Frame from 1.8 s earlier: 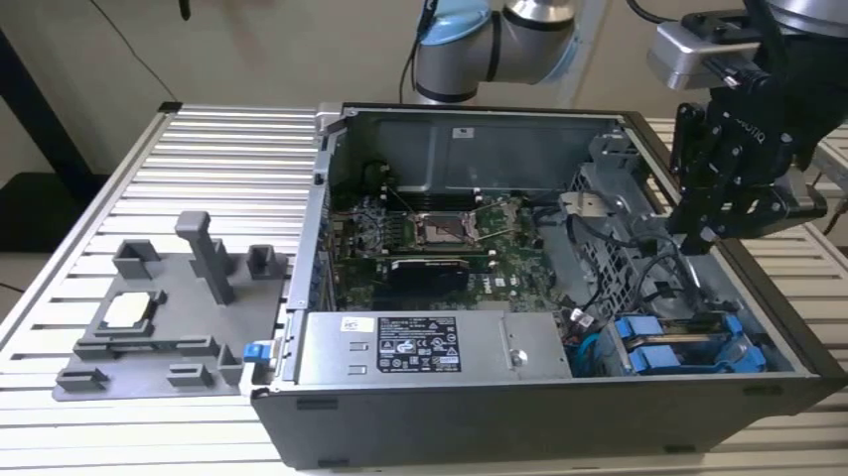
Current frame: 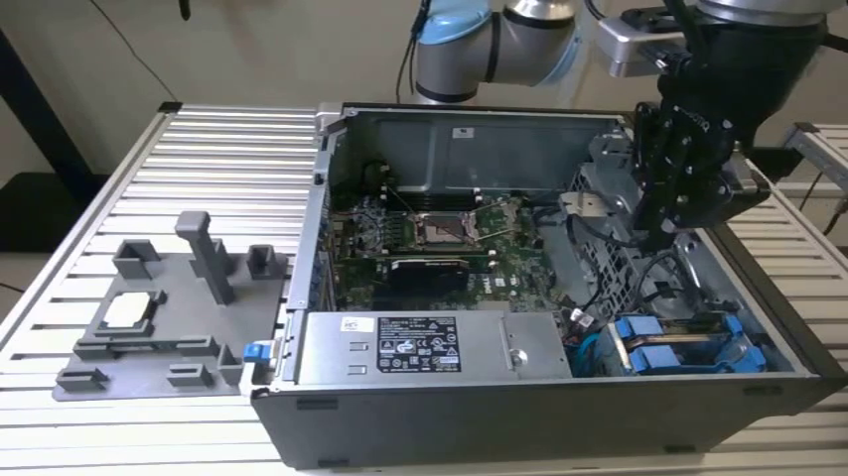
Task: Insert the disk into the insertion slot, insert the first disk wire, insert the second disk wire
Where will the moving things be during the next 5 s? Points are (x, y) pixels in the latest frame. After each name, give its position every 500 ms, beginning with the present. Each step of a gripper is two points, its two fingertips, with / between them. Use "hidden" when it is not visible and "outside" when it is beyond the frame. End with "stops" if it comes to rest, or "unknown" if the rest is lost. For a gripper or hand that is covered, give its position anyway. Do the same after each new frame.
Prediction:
black disk cable: (596, 242) (596, 242) (596, 242) (596, 242) (597, 242) (599, 242) (602, 244) (606, 246) (610, 248) (613, 250) (618, 252)
gripper: (641, 230)/(654, 248) (631, 236)/(644, 254) (624, 238)/(636, 257) (626, 241)/(635, 255) (629, 243)/(636, 254) (630, 245)/(637, 254) (632, 247)/(635, 252) (636, 255)/(639, 259) (645, 266)/(648, 271) (653, 276)/(656, 281) (661, 282)/(665, 288)

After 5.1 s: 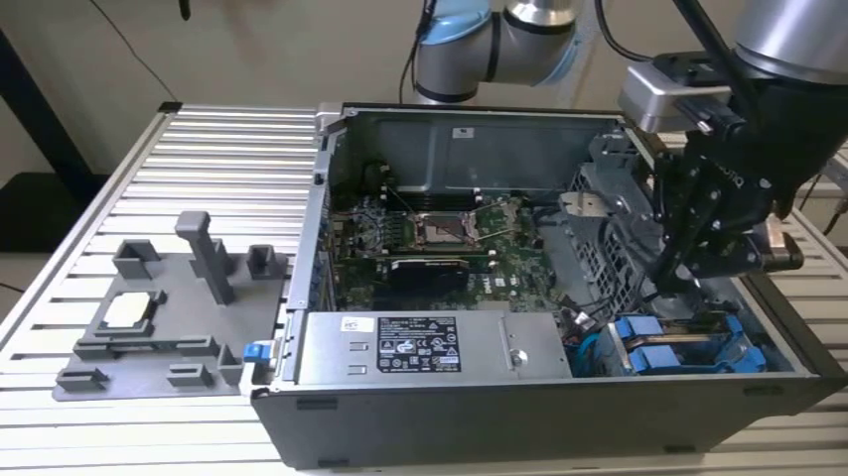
gripper: (663, 283)/(666, 288) (671, 285)/(674, 291) (681, 286)/(684, 292) (684, 286)/(688, 291) (684, 286)/(687, 292) (679, 286)/(683, 292) (676, 288)/(679, 293) (674, 290)/(677, 296) (677, 297)/(680, 302) (679, 303)/(682, 309) (678, 303)/(682, 309)

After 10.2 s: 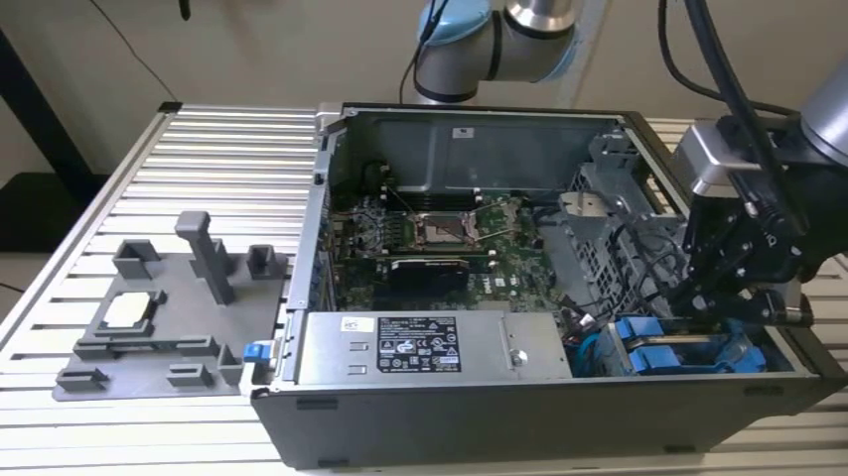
black disk cable: (632, 259) (614, 250) (606, 245) stops
gripper: (679, 306)/(682, 311) (691, 292)/(693, 297) (693, 274)/(701, 291) (693, 251)/(707, 279) (676, 234)/(687, 260) (660, 234)/(671, 259) (653, 237)/(665, 261) (648, 239)/(660, 263) (648, 242)/(660, 266) (645, 251)/(652, 264) (643, 253)/(649, 263)

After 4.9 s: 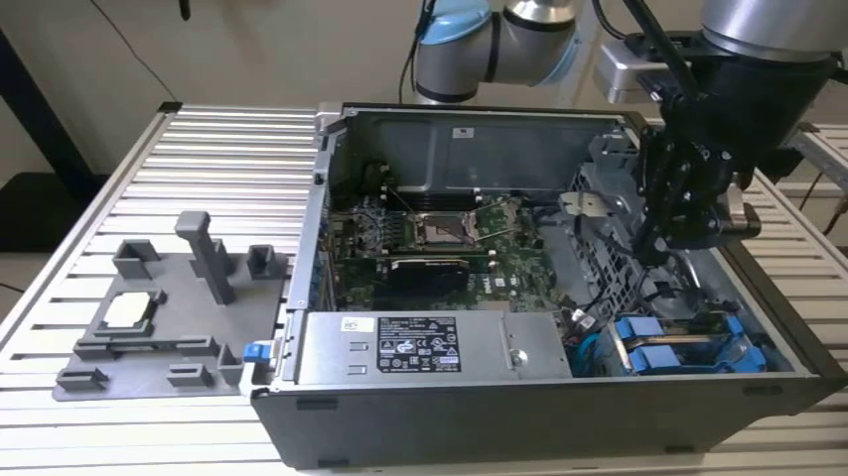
black disk cable: (606, 245) (608, 246) (613, 247) (617, 249) (623, 251) (628, 254) (634, 256) (639, 258) stops
gripper: (643, 253)/(649, 263) (647, 259)/(649, 264) (656, 267)/(659, 272) (664, 271)/(667, 277) (672, 275)/(675, 281) (680, 281)/(684, 287) (689, 287)/(693, 293) (698, 293)/(701, 299) (696, 299)/(699, 305) (692, 304)/(695, 310) (691, 307)/(694, 314)

